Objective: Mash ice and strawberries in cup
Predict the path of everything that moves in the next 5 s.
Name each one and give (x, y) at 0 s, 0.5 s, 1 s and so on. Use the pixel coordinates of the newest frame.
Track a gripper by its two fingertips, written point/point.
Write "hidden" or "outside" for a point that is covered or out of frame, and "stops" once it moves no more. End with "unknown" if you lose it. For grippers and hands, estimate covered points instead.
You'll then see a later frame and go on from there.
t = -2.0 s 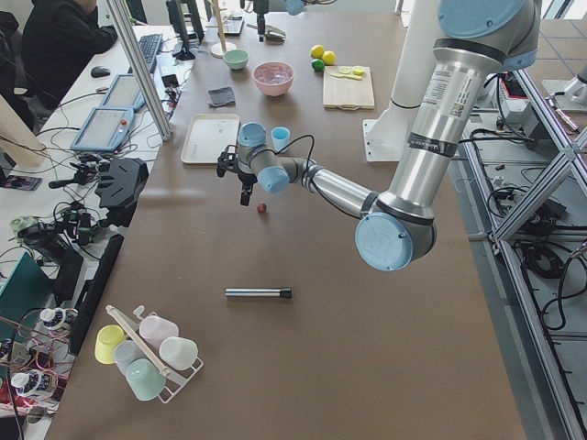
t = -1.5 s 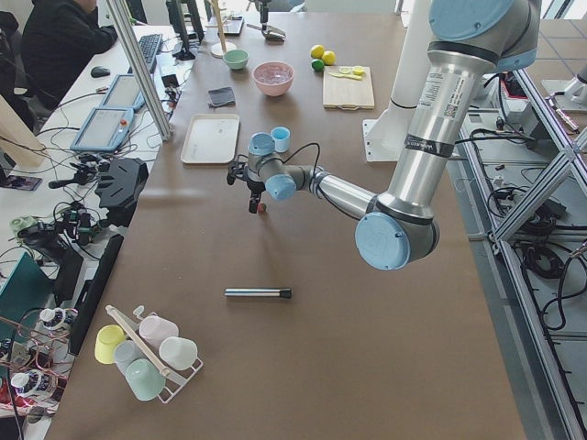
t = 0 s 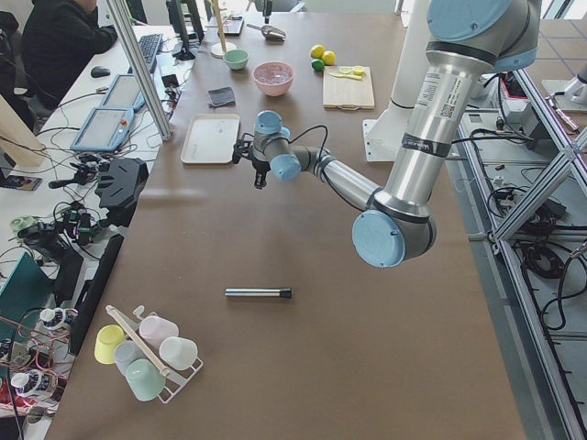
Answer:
robot's left gripper: (259, 187)/(261, 181) (262, 146)/(264, 140) (267, 129)/(269, 123) (274, 127)/(275, 122) (275, 132)/(276, 125) (264, 140)/(267, 123) (217, 195)/(222, 176) (209, 268)/(217, 245) (226, 303)/(233, 278) (232, 306)/(237, 281) (237, 305)/(242, 280)

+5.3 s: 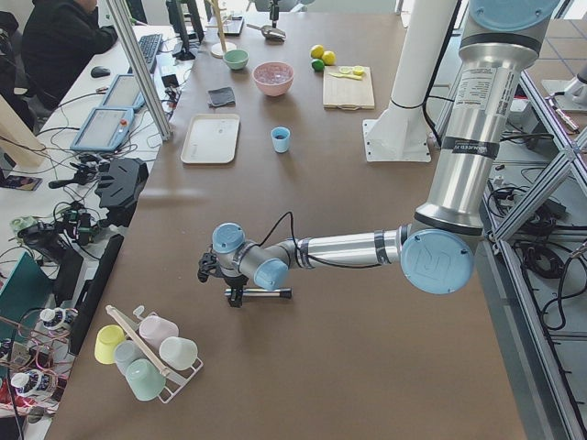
steel muddler with black tip: (259, 292) (251, 272) (244, 248) (249, 179) (254, 111) (259, 108) (264, 111) stops
robot's left gripper: (239, 304)/(244, 282) (240, 292)/(242, 284) (224, 248)/(226, 241) (201, 160)/(203, 153) (235, 103)/(237, 97) (252, 101)/(253, 95) (253, 106)/(254, 100) (255, 112)/(257, 107) (257, 109)/(258, 104) (253, 105)/(255, 100) (257, 115)/(259, 110)
robot's right gripper: (272, 26)/(270, 18) (273, 26)/(270, 18) (274, 25)/(271, 17) (276, 27)/(274, 19) (283, 26)/(281, 18) (285, 24)/(283, 17) stops

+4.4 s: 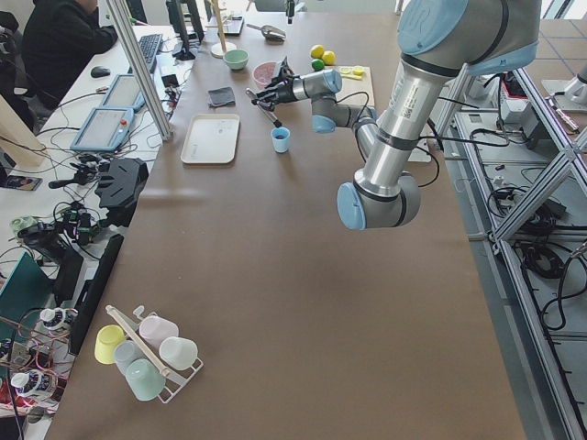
steel muddler with black tip: (264, 108) (264, 112) (259, 116) (219, 119) (222, 169) (241, 236) (251, 274) (254, 286) stops
robot's left gripper: (252, 103)/(254, 97) (257, 113)/(258, 108) (247, 107)/(248, 102) (201, 103)/(203, 96) (185, 190)/(186, 182) (220, 252)/(222, 245) (236, 283)/(238, 276) (223, 284)/(228, 263) (195, 270)/(203, 240) (205, 266)/(213, 235) (216, 285)/(223, 253)
robot's right gripper: (288, 22)/(286, 14) (288, 21)/(286, 13) (287, 21)/(285, 13) (287, 21)/(285, 13) (287, 21)/(285, 13) (286, 21)/(284, 13) (285, 20)/(283, 12) (285, 20)/(283, 12) (288, 20)/(286, 12) (285, 15)/(284, 8) outside

